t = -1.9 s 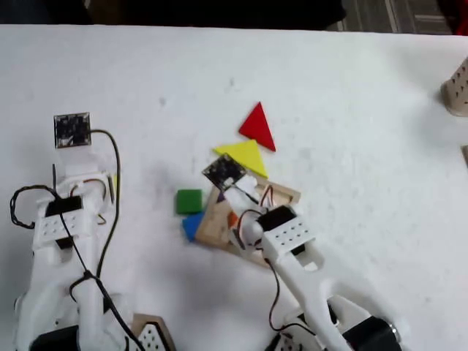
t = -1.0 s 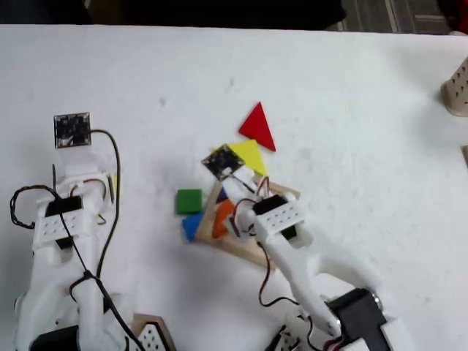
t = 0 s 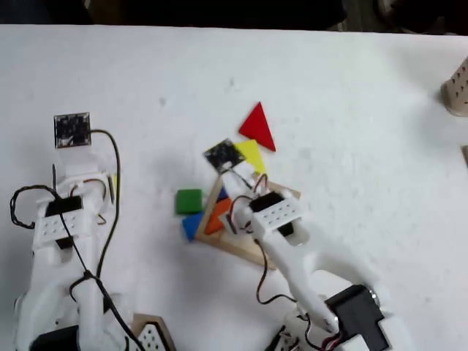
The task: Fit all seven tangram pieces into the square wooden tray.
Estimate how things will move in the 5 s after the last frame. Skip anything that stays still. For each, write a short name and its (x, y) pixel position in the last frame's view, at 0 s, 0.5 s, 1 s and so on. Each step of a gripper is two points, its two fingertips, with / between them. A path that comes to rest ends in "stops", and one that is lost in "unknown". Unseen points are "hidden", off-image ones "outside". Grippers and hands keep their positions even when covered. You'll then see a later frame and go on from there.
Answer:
right gripper: (230, 217)/(238, 211) (241, 214)/(249, 209) (247, 212)/(255, 207) (253, 210)/(262, 205) (257, 207)/(266, 203) (252, 205)/(261, 201) (241, 204)/(250, 199) (208, 203)/(217, 198) (188, 208)/(196, 203) (200, 214)/(208, 209) (221, 217)/(229, 211)

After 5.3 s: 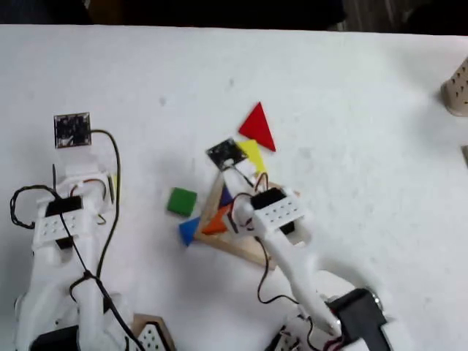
square wooden tray: (248, 217) (248, 217) (248, 217) (248, 217) (248, 217) (248, 217) (286, 229) (306, 234) stops
orange parallelogram: (222, 219) (220, 215) (219, 214) (219, 214) (219, 214) (219, 214) (260, 234) (280, 241) stops
purple triangle: (234, 190) (233, 187) (233, 186) (233, 186) (233, 186) (233, 186) (265, 203) (282, 209) stops
small brown triangle: hidden hidden hidden (274, 197) (273, 197) (273, 197) (305, 203) (322, 207) hidden (324, 207) (324, 207)
right gripper: (233, 219)/(241, 213) (231, 212)/(239, 207) (250, 209)/(258, 204) (272, 211)/(282, 208) (279, 219)/(293, 215) (279, 220)/(290, 218) (321, 221)/(332, 221) (342, 221)/(354, 222) (318, 206)/(336, 205) (229, 211)/(248, 196) (181, 215)/(195, 191)

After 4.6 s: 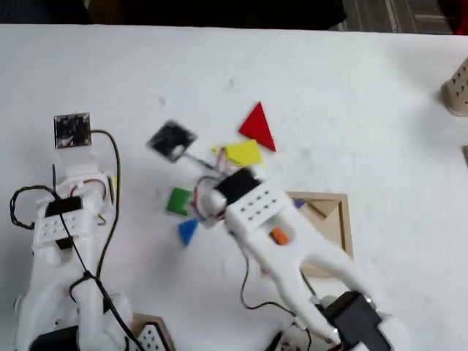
small blue triangle: (189, 230) (189, 230) (189, 230) (189, 230) (191, 236) (194, 246) stops
right gripper: (208, 214)/(227, 195) (175, 216)/(187, 190) (176, 214)/(186, 190) (177, 214)/(185, 189) (185, 212)/(191, 189) (226, 213)/(234, 191) (281, 220)/(293, 201) (297, 235)/(312, 217) (306, 235)/(323, 218) (306, 236)/(323, 219) (300, 237)/(316, 221)

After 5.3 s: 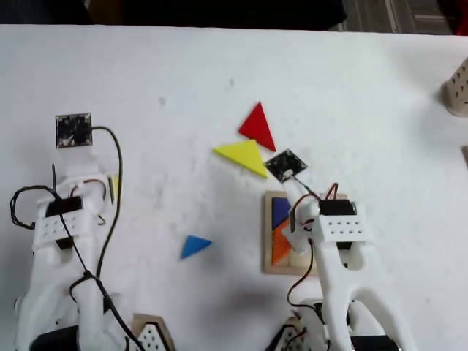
green square: hidden (308, 227) (308, 224) (307, 222) (307, 221) (306, 217) stops
left gripper: (102, 196)/(88, 197) (102, 196)/(88, 197) (102, 196)/(88, 197) (102, 196)/(88, 197) (102, 196)/(88, 197) (102, 196)/(88, 197) (103, 197)/(88, 199) (122, 212)/(108, 208) (170, 246)/(158, 228) (191, 258)/(179, 236) (194, 255)/(182, 236)
right gripper: (297, 238)/(314, 222) (309, 246)/(325, 224) (315, 238)/(325, 229) (317, 226)/(326, 220) (321, 227)/(330, 223) (319, 227)/(328, 223) (310, 224)/(319, 219) (311, 227)/(320, 223) (330, 238)/(339, 236) (338, 242)/(347, 241) (338, 242)/(347, 241)

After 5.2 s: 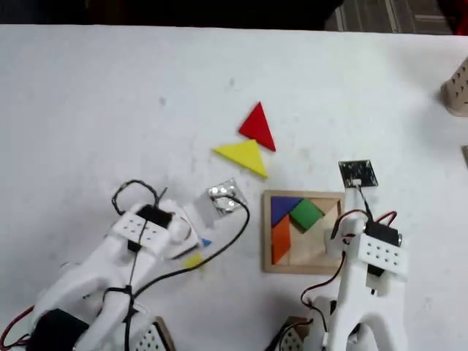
small blue triangle: (194, 246) (194, 246) (194, 246) hidden hidden (190, 233) hidden (302, 239) (302, 243) (302, 243) hidden
left gripper: (195, 254)/(184, 236) (197, 252)/(186, 235) (197, 252)/(186, 236) (198, 249)/(188, 236) (198, 242)/(186, 231) (198, 235)/(184, 226) (271, 236)/(261, 224) (303, 247)/(294, 234) (252, 232)/(240, 214) (198, 223)/(180, 211) (188, 220)/(170, 210)
right gripper: (338, 242)/(347, 241) (337, 243)/(346, 241) (336, 245)/(344, 243) (336, 245)/(344, 243) (341, 246)/(350, 245) (346, 247)/(355, 246) (384, 264)/(393, 265) (393, 273)/(401, 274) (375, 263)/(384, 264) (320, 250)/(328, 245) (290, 254)/(298, 247)

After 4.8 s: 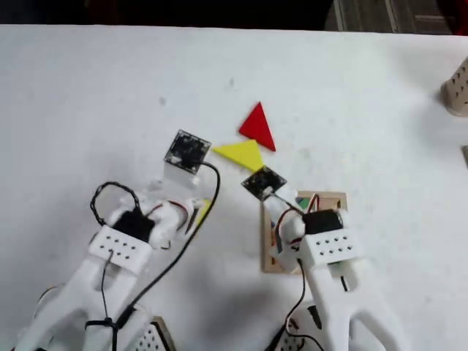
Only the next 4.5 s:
right gripper: (284, 254)/(292, 247) (298, 254)/(306, 248) (320, 241)/(328, 237) (341, 227)/(350, 225) (326, 226)/(334, 222) (310, 224)/(318, 219) (307, 221)/(315, 216) (312, 218)/(321, 213) (318, 214)/(326, 210) (327, 226)/(335, 223)

